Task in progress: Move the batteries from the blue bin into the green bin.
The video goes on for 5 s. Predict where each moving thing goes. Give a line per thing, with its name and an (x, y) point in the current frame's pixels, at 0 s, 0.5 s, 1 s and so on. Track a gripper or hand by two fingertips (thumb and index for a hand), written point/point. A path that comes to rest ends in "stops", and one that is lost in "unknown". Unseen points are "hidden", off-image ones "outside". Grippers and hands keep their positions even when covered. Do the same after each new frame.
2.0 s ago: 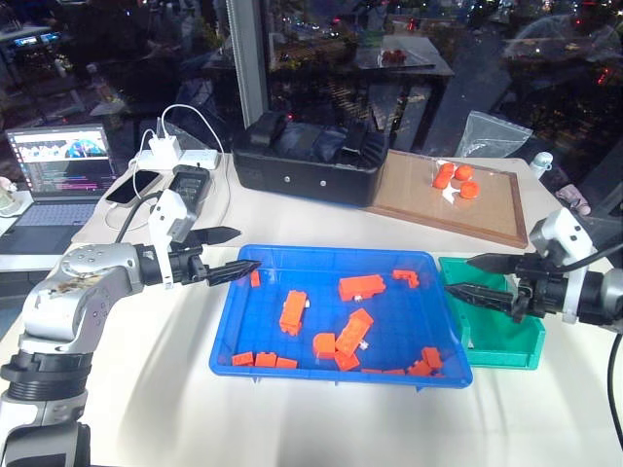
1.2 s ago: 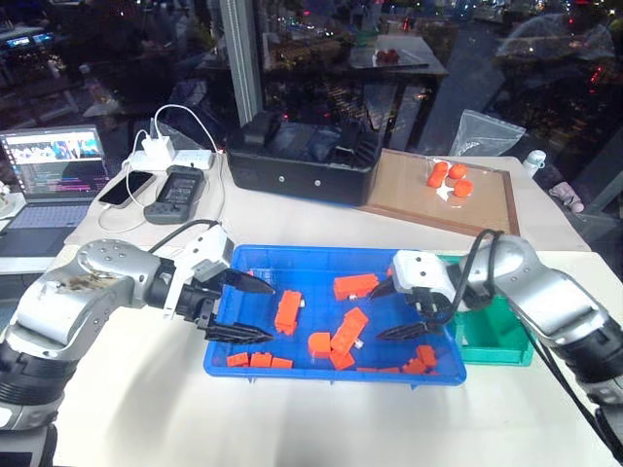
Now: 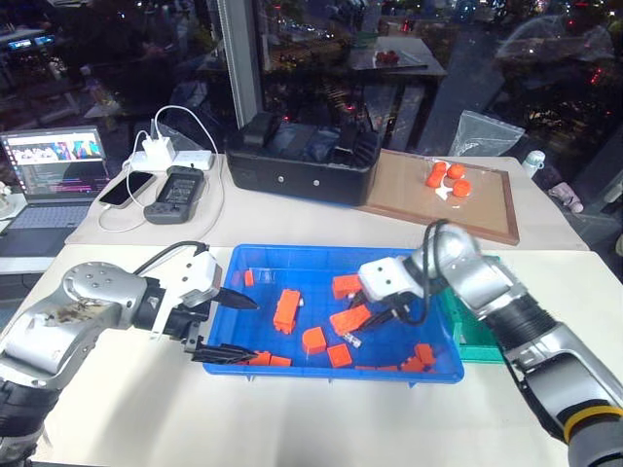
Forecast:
silver battery: (349, 338) (343, 337) (346, 337) (346, 337) (391, 317) (447, 292) (490, 275) (466, 299) (465, 306) stops
orange rectangular brick: (350, 319) (394, 300) hidden hidden hidden hidden (395, 299) stops
left gripper: (259, 306)/(259, 355) (272, 302)/(268, 348) (271, 302)/(267, 348) (271, 302)/(267, 348) (284, 285)/(282, 333) (301, 265)/(300, 314) (316, 247)/(316, 296) (299, 241)/(306, 285) (287, 256)/(292, 300) (286, 264)/(291, 310) (291, 266)/(295, 312)
right gripper: (348, 307)/(358, 330) (393, 283)/(400, 317) (347, 306)/(360, 348) (339, 314)/(347, 357) (388, 303)/(392, 331) (451, 288)/(452, 304) (498, 278)/(496, 285) (469, 230)/(454, 264) (379, 248)/(373, 285) (360, 257)/(357, 288) (369, 266)/(369, 291)

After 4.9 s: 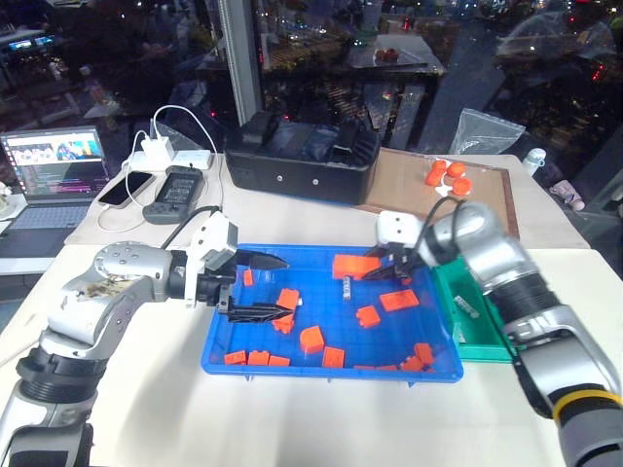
silver battery: (347, 288) (345, 287) (345, 287) (345, 287) (361, 273) (448, 275) hidden hidden hidden hidden (465, 297)
long orange brick stack: (356, 267) (380, 329) (383, 341) (382, 341) (382, 341) (382, 341) (380, 340) stops
left gripper: (290, 266)/(295, 311) (295, 269)/(297, 315) (288, 275)/(290, 320) (278, 281)/(281, 327) (278, 281)/(281, 326) (312, 250)/(315, 297) (298, 251)/(303, 297) (262, 266)/(271, 311) (227, 282)/(238, 324) (224, 291)/(238, 333) (225, 290)/(239, 332)
right gripper: (363, 255)/(361, 278) (391, 309)/(402, 343) (377, 301)/(383, 335) (351, 277)/(348, 310) (360, 260)/(358, 287) (448, 260)/(445, 289) (432, 270)/(433, 303) (365, 266)/(372, 304) (298, 263)/(311, 305) (271, 286)/(294, 321) (274, 302)/(292, 324)
human hand: outside outside outside outside (48, 192)/(56, 197) (78, 195)/(88, 197) outside outside outside outside outside

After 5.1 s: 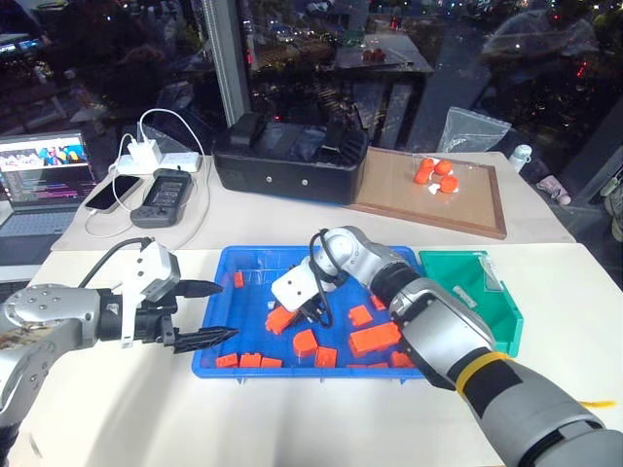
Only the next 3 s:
silver battery: hidden hidden (445, 316) hidden hidden (458, 322) (455, 319)
silver battery: (279, 304) (282, 304) (275, 304) (283, 302) (286, 294) (419, 228) (459, 296)
orange rectangular brick: (282, 317) (347, 284) (364, 274) (374, 275) stops
left gripper: (225, 289)/(239, 331) (243, 280)/(255, 321) (244, 280)/(254, 321) (229, 288)/(238, 330) (232, 281)/(242, 323) (267, 250)/(275, 289) (275, 245)/(287, 280)
right gripper: (276, 305)/(292, 324) (336, 275)/(346, 298) (334, 253)/(342, 287) (292, 272)/(289, 306) (293, 286)/(290, 297) (427, 226)/(422, 236) (470, 276)/(461, 289)

